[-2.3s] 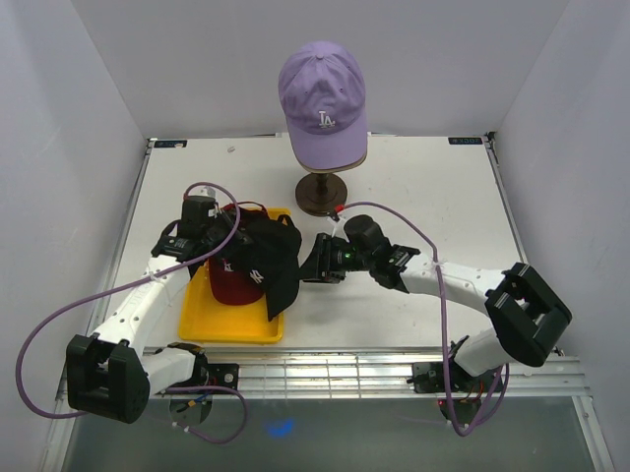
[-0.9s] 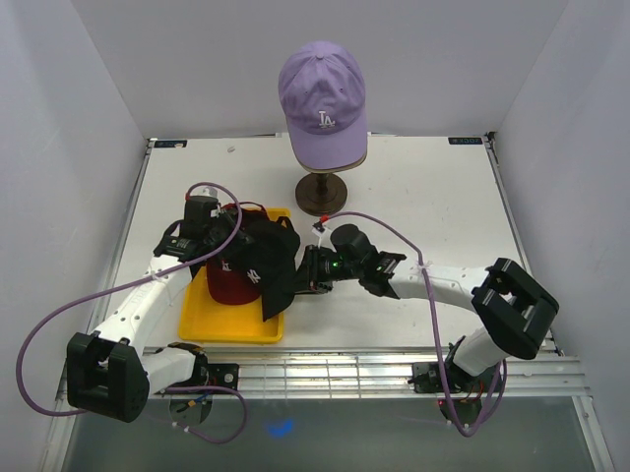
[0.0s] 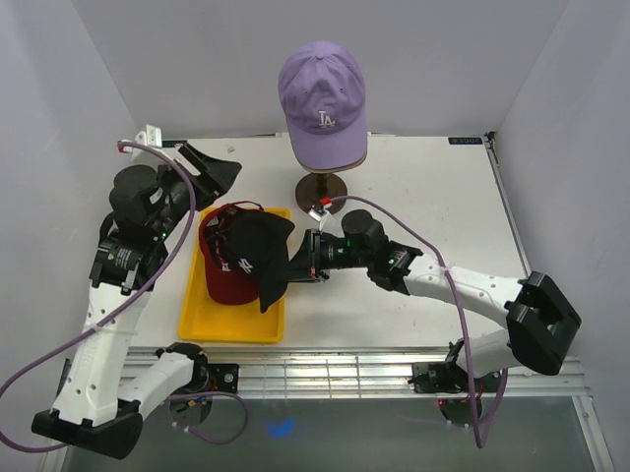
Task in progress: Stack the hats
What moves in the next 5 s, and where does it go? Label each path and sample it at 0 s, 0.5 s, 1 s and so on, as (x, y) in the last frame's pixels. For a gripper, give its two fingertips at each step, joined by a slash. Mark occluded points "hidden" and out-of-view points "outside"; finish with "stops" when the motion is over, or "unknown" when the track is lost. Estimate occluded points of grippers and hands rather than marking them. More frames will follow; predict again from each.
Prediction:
black NY cap: (261, 255) (232, 166) (283, 71) (318, 24) (320, 51) (327, 44) (327, 44) (326, 43) (325, 43) (325, 44) (317, 46)
robot's left gripper: (218, 177)/(237, 164) (165, 176)/(179, 158) (162, 178)/(176, 159) (167, 178)/(182, 160) (175, 180)/(190, 162) (226, 146)/(244, 131) (261, 104)/(273, 89) (279, 94)/(286, 79) (283, 86)/(288, 71) (286, 86)/(290, 72) (288, 87)/(292, 74)
robot's right gripper: (276, 278)/(276, 278) (261, 205)/(261, 205) (295, 54)/(295, 54) (330, 51)/(330, 52) (340, 79)/(340, 79) (348, 76)/(348, 76) (347, 78)/(347, 78) (348, 77)/(348, 77) (346, 78)/(346, 78) (346, 78)/(346, 78) (342, 81)/(342, 81)

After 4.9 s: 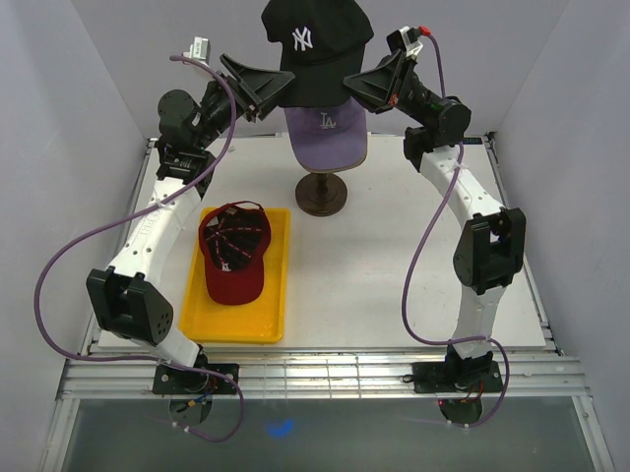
black NY cap: (317, 46) (321, 45) (321, 42) (320, 37) (321, 48) (324, 64) (325, 78) (323, 92) (324, 102) stops
robot's left gripper: (288, 87)/(292, 74) (286, 79)/(287, 74) (289, 76)/(289, 71) (290, 75)/(290, 69) (291, 87)/(292, 80) (293, 109)/(294, 103) (294, 123)/(296, 117) (293, 140)/(295, 135) (295, 150)/(297, 145) (299, 152)/(301, 147) (301, 152)/(303, 147)
robot's right gripper: (342, 80)/(342, 80) (351, 83)/(351, 83) (355, 79)/(355, 79) (354, 61)/(354, 61) (355, 75)/(355, 75) (356, 98)/(356, 98) (356, 119)/(356, 119) (354, 131)/(354, 131) (355, 142)/(355, 142) (359, 143)/(359, 143) (360, 143)/(359, 148)

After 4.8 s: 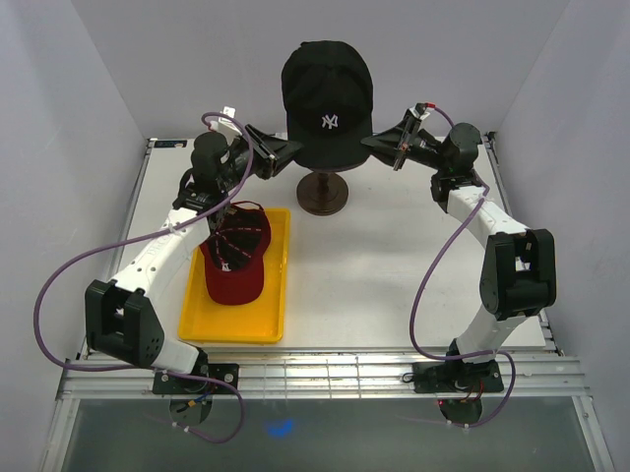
robot's left gripper: (300, 152)/(302, 146) (303, 153)/(305, 148) (304, 155)/(307, 150) (303, 164)/(308, 156) (305, 170)/(310, 162) (296, 174)/(304, 165) (216, 205)/(232, 194) (197, 203)/(214, 191) (161, 184)/(176, 171) (168, 194)/(183, 183) (179, 200)/(195, 189)
robot's right gripper: (360, 143)/(360, 144) (363, 143)/(362, 149) (366, 140)/(366, 147) (376, 136)/(376, 144) (379, 128)/(380, 136) (382, 129)/(384, 137) (378, 166)/(384, 169) (251, 285)/(264, 279) (196, 273)/(214, 266) (210, 272)/(228, 264) (209, 282)/(226, 273)

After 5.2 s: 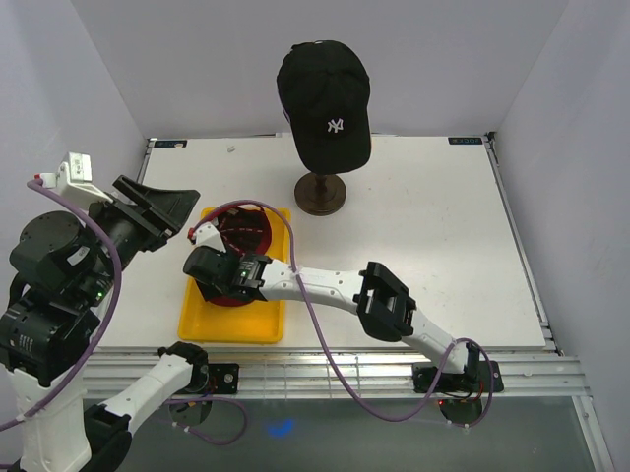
red LA cap: (235, 254) (235, 254) (235, 254) (236, 251) (228, 245) (214, 216) (201, 168) (231, 114) (291, 62) (322, 46) (326, 59)
robot's left gripper: (180, 201)/(196, 190) (183, 202)/(199, 191) (184, 202)/(200, 192) (187, 203)/(203, 192) (191, 203)/(206, 193) (192, 197)/(206, 187) (160, 170)/(169, 164) (131, 158)/(137, 155) (151, 150)/(160, 144) (172, 148)/(181, 141) (177, 149)/(186, 141)
robot's right gripper: (206, 286)/(224, 277) (207, 285)/(225, 275) (194, 285)/(216, 270) (205, 287)/(221, 275) (223, 280)/(227, 277) (218, 260)/(218, 260) (227, 197)/(227, 197) (286, 69)/(286, 69) (338, 49)/(338, 49) (368, 62)/(367, 62) (365, 83)/(365, 83)

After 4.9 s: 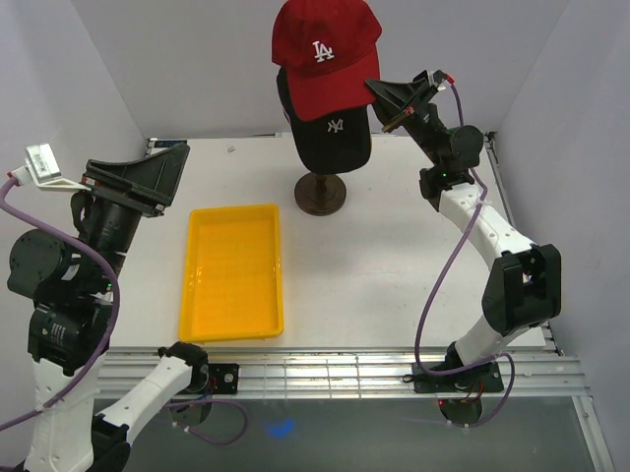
red LA cap: (327, 57) (325, 68) (326, 72) (328, 72) (328, 72) (328, 72) (329, 71) (331, 67) (332, 63) (330, 59) (323, 69)
robot's left gripper: (176, 149)/(185, 141) (181, 149)/(190, 142) (262, 131)/(275, 121) (294, 127)/(304, 115) (300, 127)/(308, 115) (307, 127)/(314, 116) (309, 125)/(314, 116) (309, 122)/(313, 116) (309, 114)/(311, 110) (307, 110)/(308, 107) (304, 120)/(305, 118)
robot's right gripper: (365, 80)/(365, 80) (364, 96)/(364, 96) (367, 102)/(367, 102) (369, 101)/(369, 101) (370, 101)/(370, 101) (370, 101)/(370, 101) (371, 101)/(371, 101) (372, 100)/(372, 100) (373, 97)/(373, 97) (371, 94)/(371, 94) (365, 101)/(365, 101)

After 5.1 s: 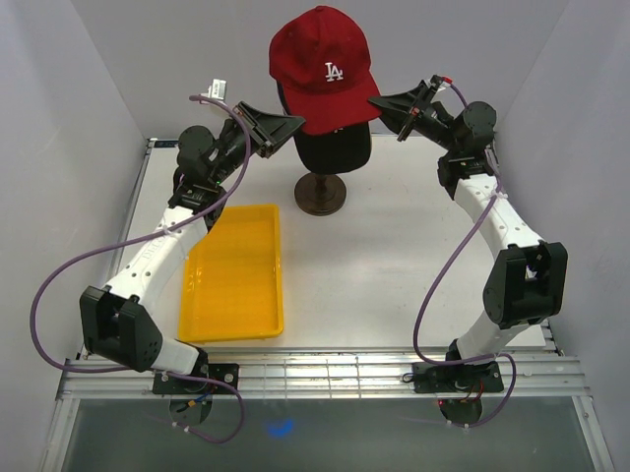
red LA cap: (322, 71) (322, 83) (325, 90) (324, 97) (325, 99) (325, 99) (324, 100) (323, 101) (322, 103) (326, 100) (332, 103)
robot's left gripper: (304, 122)/(305, 120) (304, 135)/(306, 133) (305, 143)/(306, 141) (303, 150)/(304, 148) (303, 152)/(304, 150) (302, 151)/(303, 148) (302, 152)/(303, 150) (302, 155)/(303, 152) (301, 158)/(302, 155) (289, 168)/(296, 160) (289, 169)/(296, 160)
robot's right gripper: (365, 102)/(365, 102) (364, 116)/(364, 116) (364, 127)/(364, 128) (363, 135)/(363, 135) (363, 138)/(363, 138) (364, 138)/(363, 143) (365, 138)/(364, 142) (365, 136)/(366, 140) (365, 138)/(366, 142) (369, 134)/(370, 139) (374, 143)/(377, 155)

